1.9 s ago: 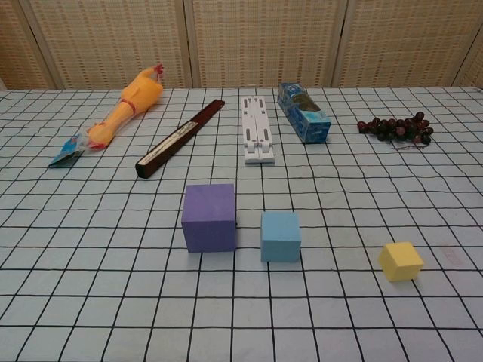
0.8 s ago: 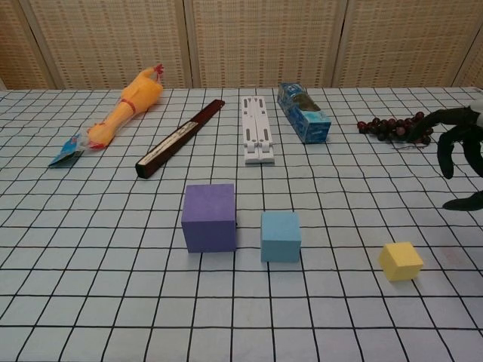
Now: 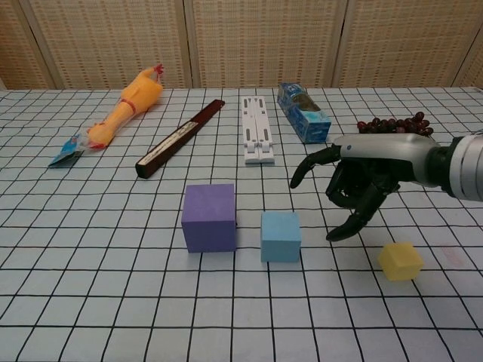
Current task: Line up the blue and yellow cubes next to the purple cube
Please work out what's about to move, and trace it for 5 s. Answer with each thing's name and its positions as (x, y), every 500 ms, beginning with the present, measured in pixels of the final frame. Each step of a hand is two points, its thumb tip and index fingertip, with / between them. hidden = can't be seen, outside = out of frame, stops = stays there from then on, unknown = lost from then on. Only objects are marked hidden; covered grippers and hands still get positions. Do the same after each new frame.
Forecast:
light blue cube: (281, 237) (281, 237) (281, 237) (279, 235) (277, 219) (264, 210) (256, 213) (254, 217) (257, 221) stops
black and silver robot hand: (328, 238)/(293, 186) (309, 250)/(282, 207) (298, 255)/(277, 214) (288, 248)/(276, 211) (284, 227)/(276, 195) (271, 216)/(264, 186) (263, 219)/(257, 189) (262, 223)/(254, 193) (264, 226)/(253, 196) (271, 215)/(251, 173) (293, 189)/(278, 180)

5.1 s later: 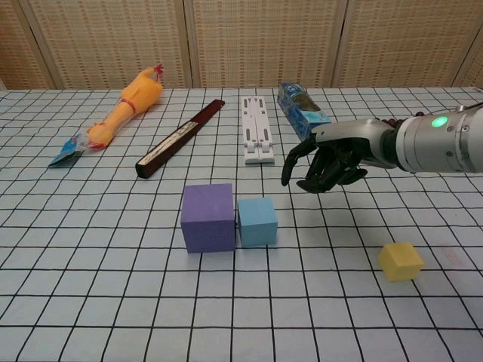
light blue cube: (257, 222) (257, 222) (257, 222) (257, 222) (250, 223) (247, 223) stops
black and silver robot hand: (298, 183)/(285, 183) (307, 184)/(295, 198) (315, 203)/(291, 217) (306, 209)/(277, 219) (299, 212)/(270, 220) (302, 209)/(274, 209) (318, 201)/(291, 181) (420, 255)/(372, 208) (448, 278)/(405, 229) (442, 282)/(404, 236) (435, 284)/(401, 241)

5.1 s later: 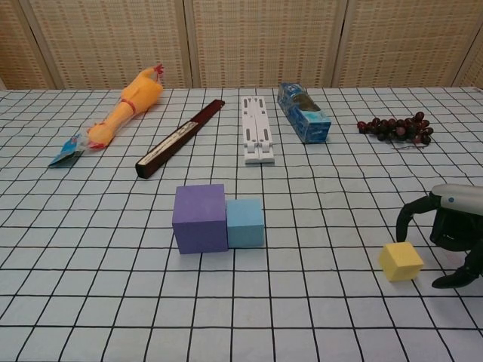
yellow cube: (401, 261) (401, 261) (396, 252) (357, 222) (318, 208) (297, 213) (287, 219) (280, 219) (278, 219) (277, 224) (277, 224)
black and silver robot hand: (434, 284)/(400, 241) (424, 276)/(399, 243) (415, 257)/(397, 233) (374, 226)/(361, 204) (332, 211)/(323, 191) (309, 216)/(301, 197) (299, 221)/(291, 203) (292, 222)/(284, 202) (288, 222)/(281, 203) (295, 225)/(280, 199) (318, 219)/(306, 203)

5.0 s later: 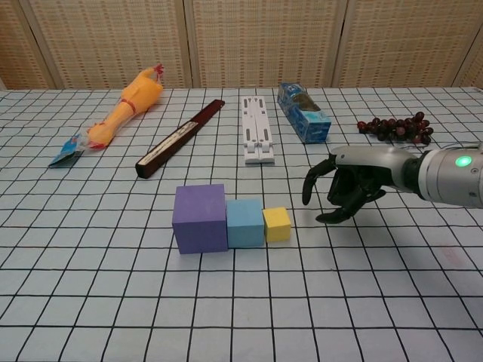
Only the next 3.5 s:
yellow cube: (277, 224) (277, 224) (277, 224) (277, 224) (276, 224) (273, 225) (268, 225) (266, 225)
black and silver robot hand: (318, 219)/(306, 203) (313, 222)/(306, 221) (308, 222)/(300, 224) (302, 222)/(295, 223) (299, 222)/(291, 222) (295, 221)/(287, 222) (296, 218)/(286, 218) (320, 213)/(305, 205)

